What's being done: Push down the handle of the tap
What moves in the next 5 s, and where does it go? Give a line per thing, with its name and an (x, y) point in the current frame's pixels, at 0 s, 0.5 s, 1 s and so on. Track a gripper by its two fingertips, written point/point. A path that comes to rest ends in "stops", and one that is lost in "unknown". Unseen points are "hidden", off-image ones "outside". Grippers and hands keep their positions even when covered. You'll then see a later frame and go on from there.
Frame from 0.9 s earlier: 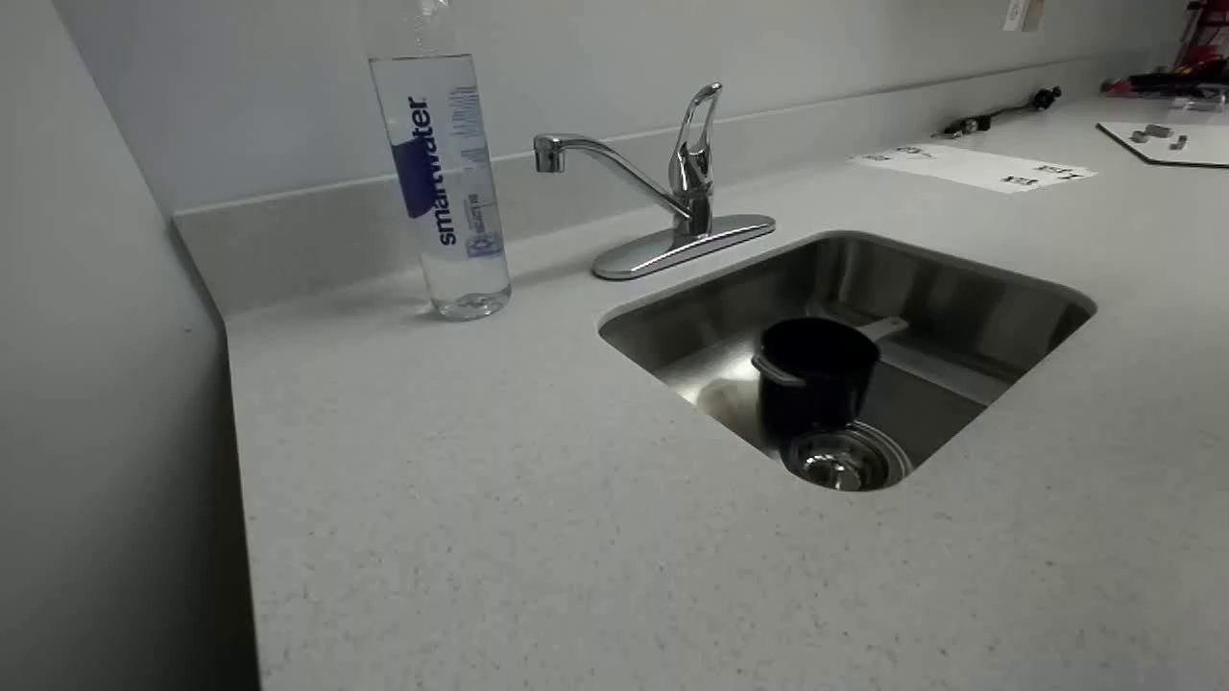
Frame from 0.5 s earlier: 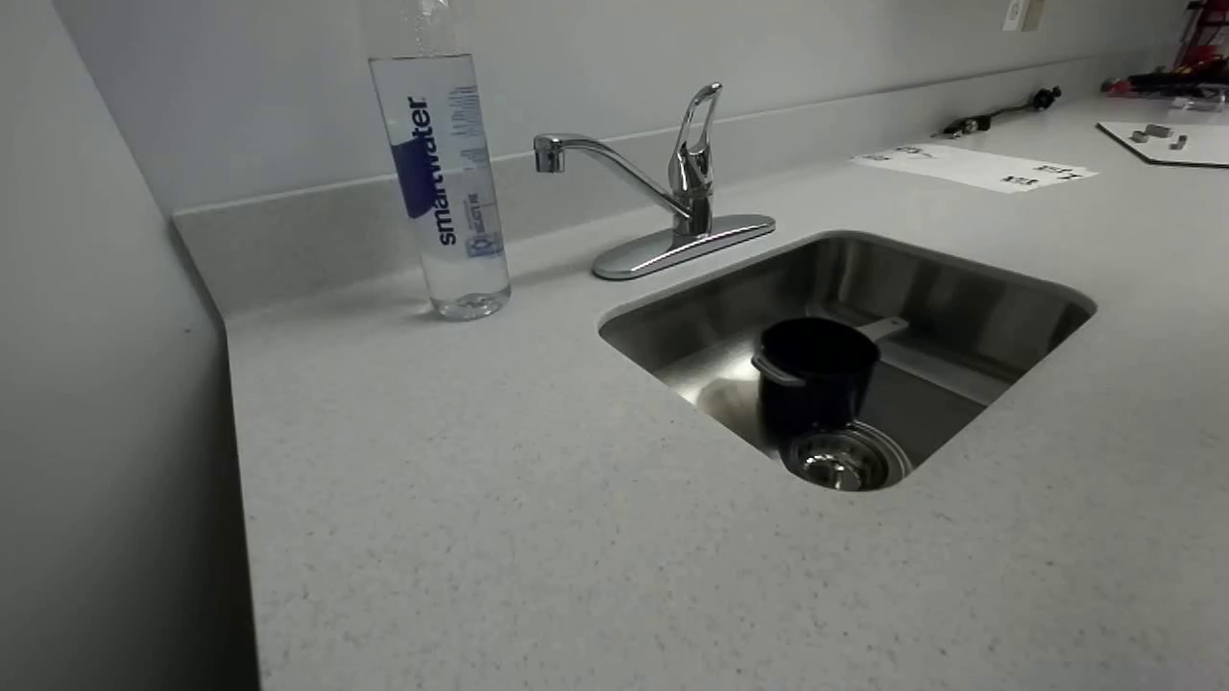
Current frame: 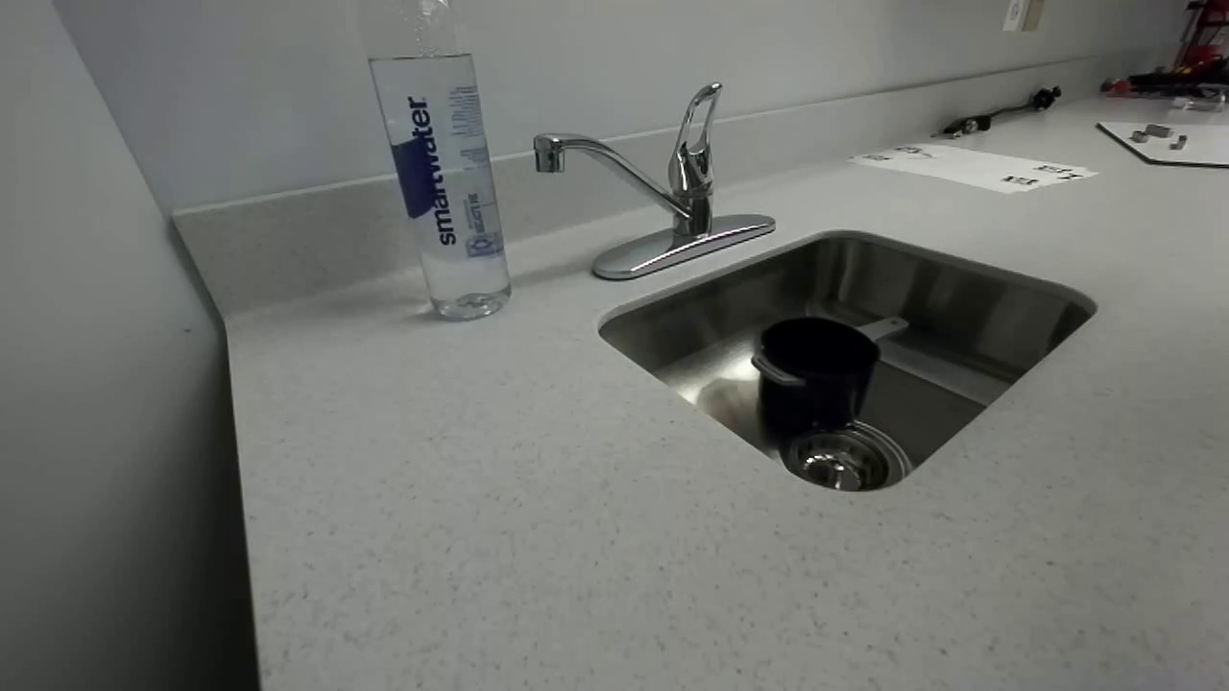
gripper: outside outside outside (1198, 76)/(1178, 67) (1114, 93)/(1083, 86) (1114, 92)/(1085, 84) (1109, 104)/(1080, 101) (1015, 109)/(978, 110) (887, 108)/(831, 107) (783, 103)/(717, 95) (747, 107)/(676, 94)

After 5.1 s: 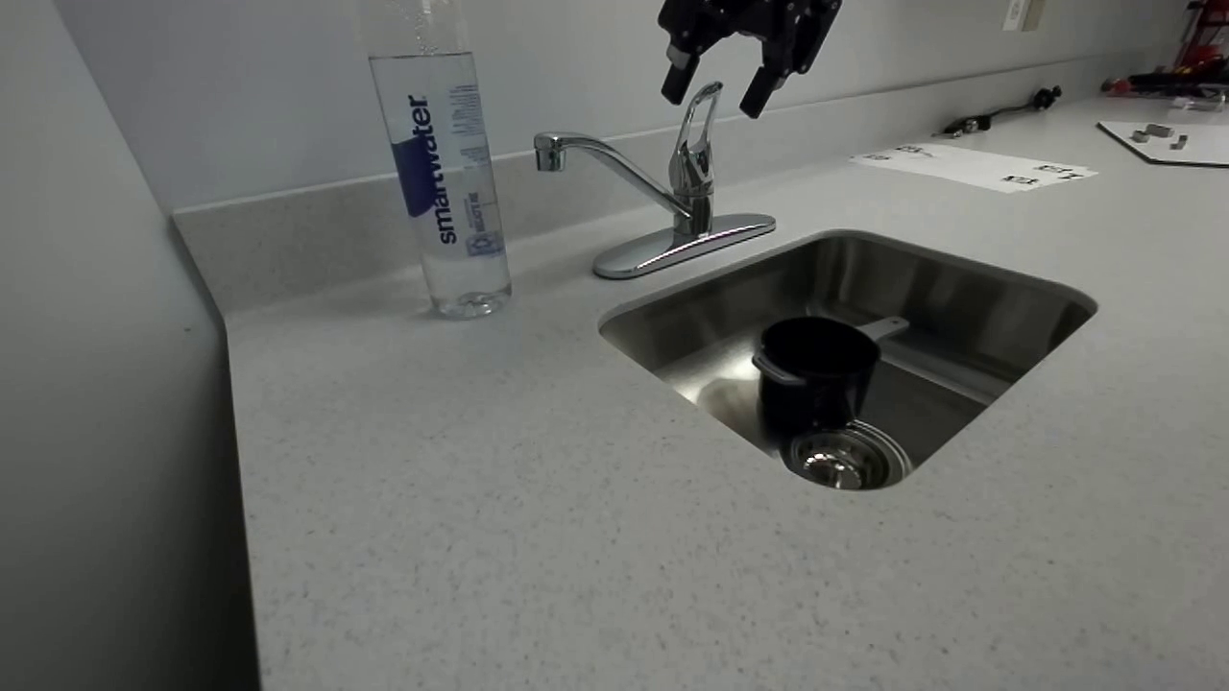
chrome tap handle: (693, 142) (694, 142) (699, 141) (715, 144) (721, 148) stops
gripper: (745, 114)/(673, 101) (739, 98)/(665, 83) (759, 126)/(688, 119) (775, 145)/(707, 145) (794, 162)/(727, 167) (806, 150)/(738, 155) (804, 47)/(729, 30) outside outside outside outside

